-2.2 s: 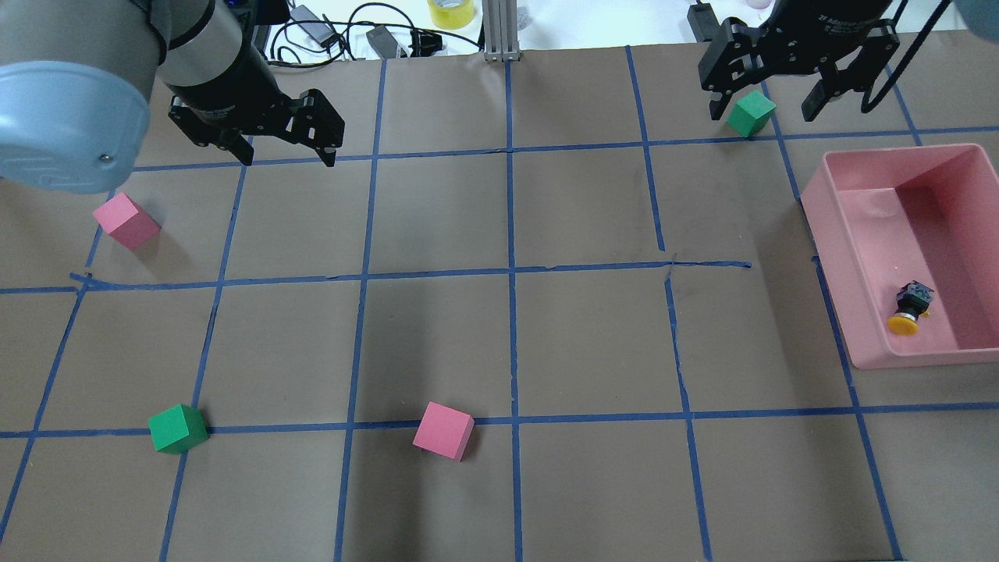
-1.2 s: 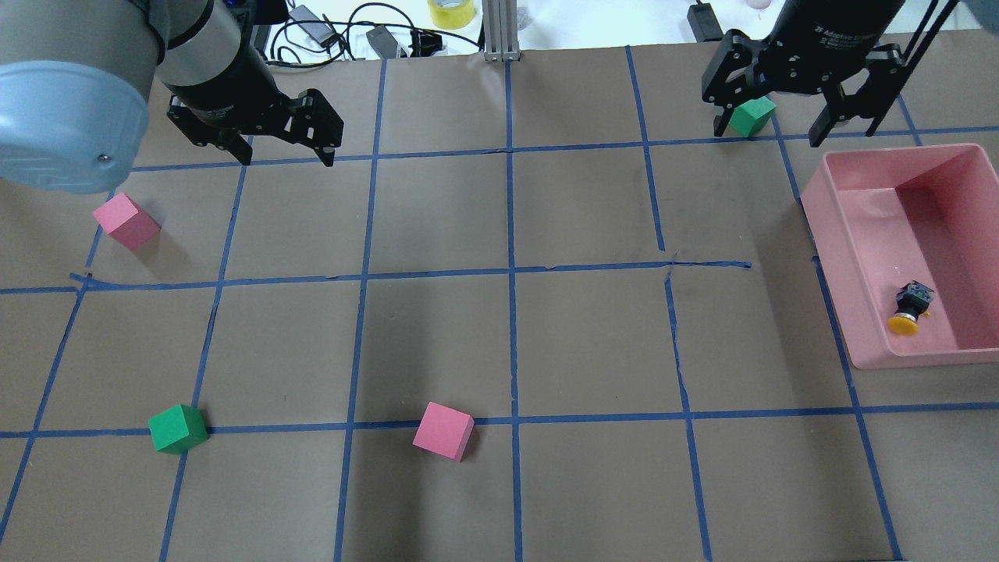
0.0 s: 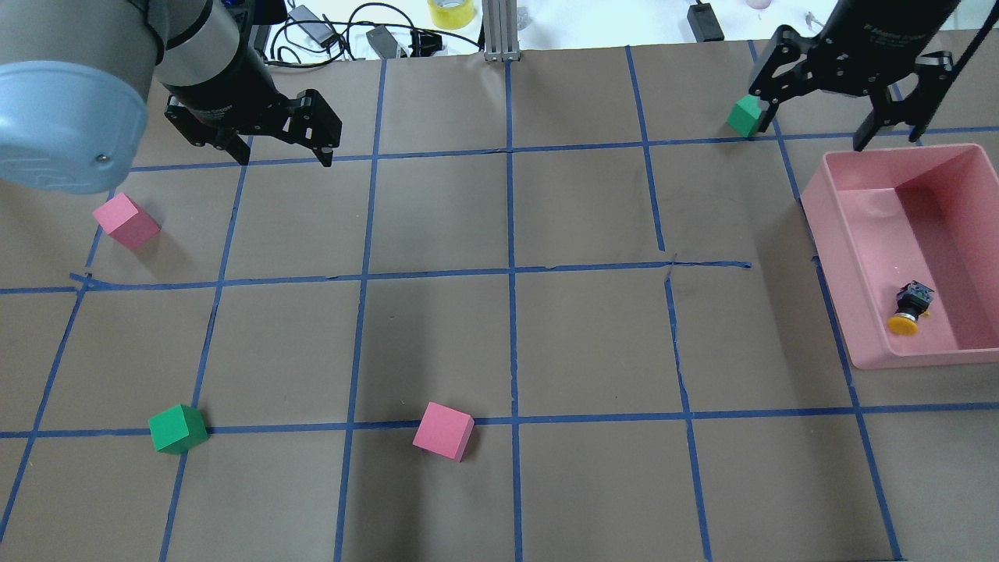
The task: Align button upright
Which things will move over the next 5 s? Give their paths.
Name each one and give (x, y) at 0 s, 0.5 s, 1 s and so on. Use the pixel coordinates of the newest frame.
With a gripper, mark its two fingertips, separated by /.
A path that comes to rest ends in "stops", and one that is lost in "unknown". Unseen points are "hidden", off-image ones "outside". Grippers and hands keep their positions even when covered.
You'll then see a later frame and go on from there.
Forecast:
black push button with yellow cap: (910, 308) (910, 308) (910, 308) (910, 308) (910, 308) (910, 308) (910, 308) (908, 305) (902, 300) (911, 284) (937, 257)
robot's right gripper: (763, 127)/(850, 145) (872, 135)/(959, 156) (902, 192)/(980, 213) (907, 228)/(979, 251) (887, 247)/(953, 273) (873, 266)/(936, 292) (875, 277)/(937, 304) (873, 284)/(934, 311) (881, 290)/(919, 308) (895, 282)/(923, 295) (924, 250)/(953, 264)

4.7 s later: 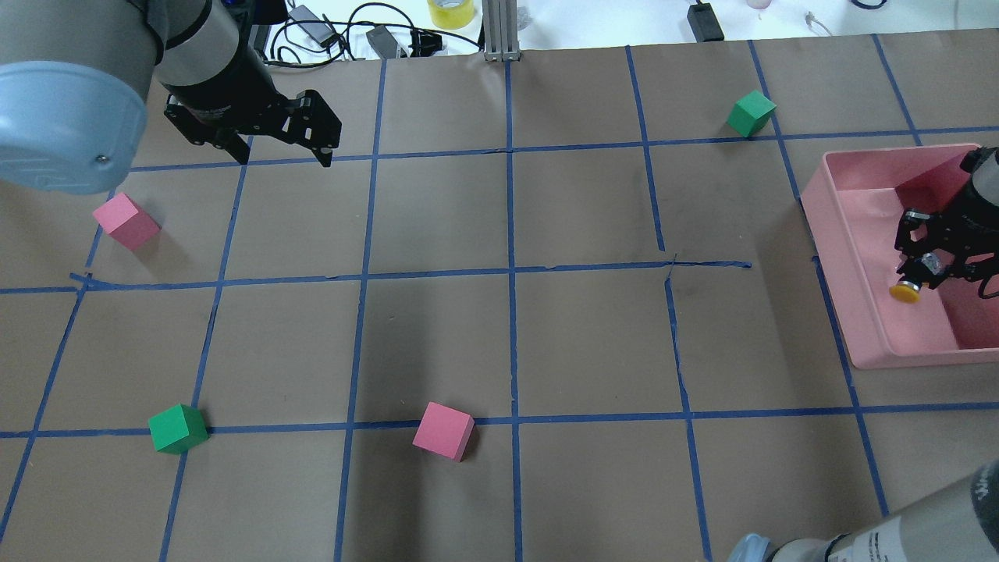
black push button with yellow cap: (916, 276) (946, 245) (954, 209) (852, 191) (750, 173) (666, 167) (594, 170) (528, 175) (507, 189) (500, 199) (504, 211)
robot's right gripper: (904, 270)/(933, 284) (936, 239)/(966, 253) (946, 198)/(979, 210) (863, 166)/(898, 170) (739, 166)/(770, 167) (634, 168)/(662, 168) (574, 171)/(600, 171) (519, 173)/(543, 174) (500, 186)/(523, 187) (492, 196)/(516, 196) (496, 209)/(520, 208)

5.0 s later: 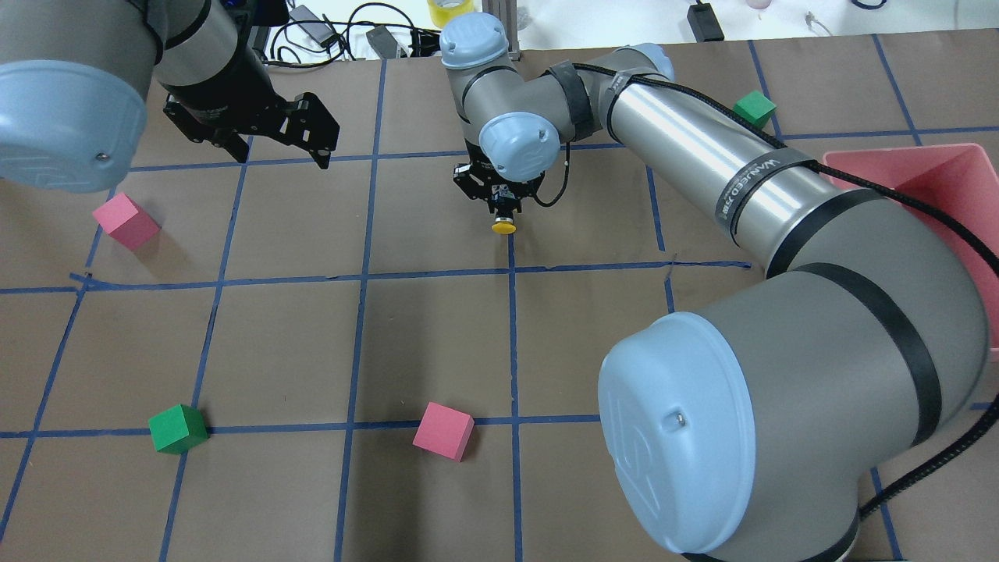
robot's left gripper: (248, 157)/(323, 161) (248, 157)/(323, 161) (249, 157)/(324, 161) (250, 157)/(324, 163) (255, 162)/(329, 168) (278, 172)/(346, 177) (321, 202)/(382, 203) (363, 208)/(419, 207) (412, 199)/(465, 193) (452, 205)/(500, 198) (476, 196)/(522, 195)
robot's right gripper: (496, 208)/(519, 207) (495, 212)/(519, 212) (490, 212)/(513, 212) (482, 208)/(517, 209) (477, 197)/(533, 196) (542, 194)/(604, 192) (632, 151)/(703, 152) (682, 141)/(760, 138) (695, 143)/(775, 137) (715, 145)/(799, 143) (710, 143)/(794, 148)

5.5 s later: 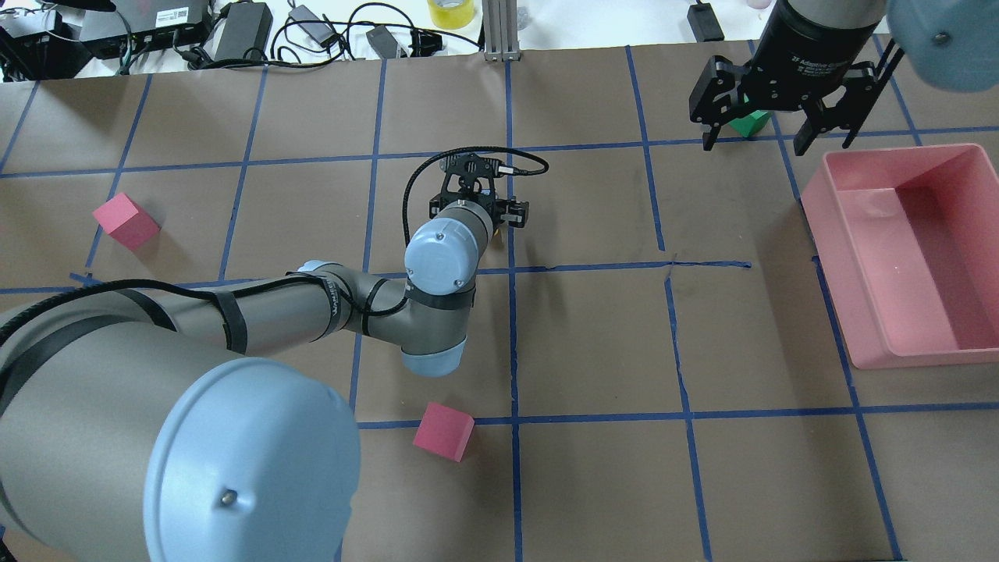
black push button with yellow cap: hidden hidden (487, 214) (487, 212) (486, 204) (484, 193) (482, 182) (486, 208) (489, 221) (490, 230) (491, 241)
robot's left gripper: (465, 195)/(511, 199) (459, 209)/(504, 210) (463, 216)/(506, 216) (472, 218)/(498, 218) (477, 199)/(497, 198) (480, 170)/(501, 169) (474, 184)/(497, 185) (480, 229)/(503, 228) (480, 224)/(502, 223) (480, 235)/(502, 235) (480, 247)/(501, 246)

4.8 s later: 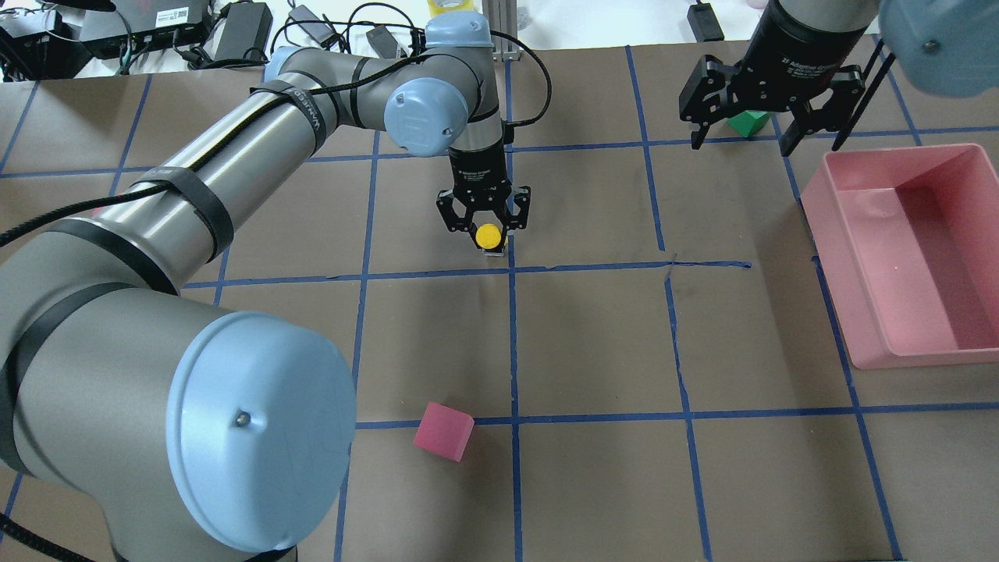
robot's left gripper: (479, 246)/(501, 245) (480, 246)/(503, 245) (466, 230)/(521, 225) (430, 184)/(491, 175) (390, 170)/(459, 166) (336, 182)/(406, 177) (293, 193)/(368, 189) (289, 189)/(364, 187) (288, 183)/(362, 181) stops

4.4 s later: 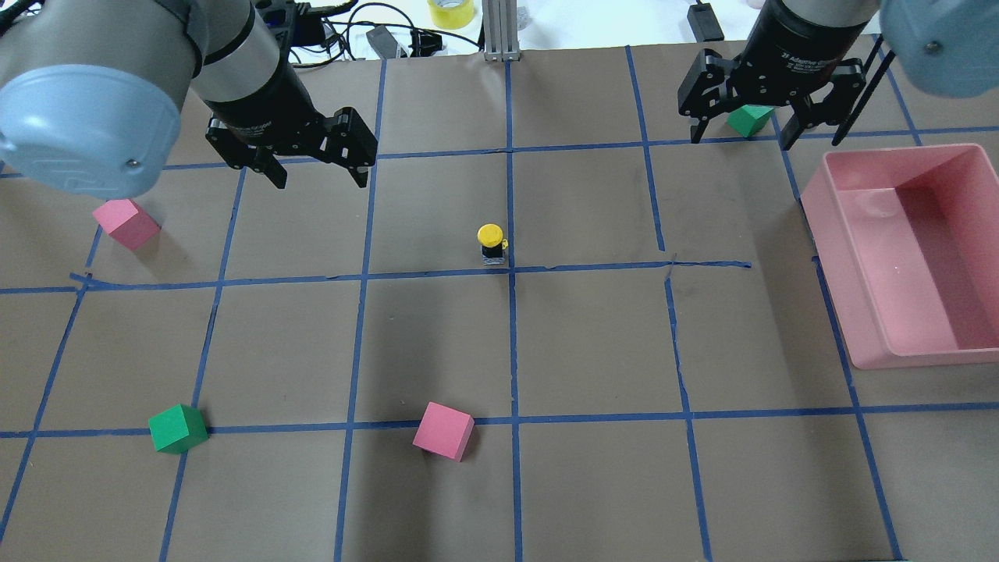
robot's right gripper: (697, 137)/(779, 144) (696, 137)/(778, 144) (699, 136)/(781, 143) (699, 138)/(781, 144) (682, 135)/(760, 140) (612, 139)/(684, 145) (615, 146)/(688, 150) (639, 151)/(715, 155) (651, 154)/(730, 156) (656, 157)/(735, 158) (660, 156)/(739, 156)

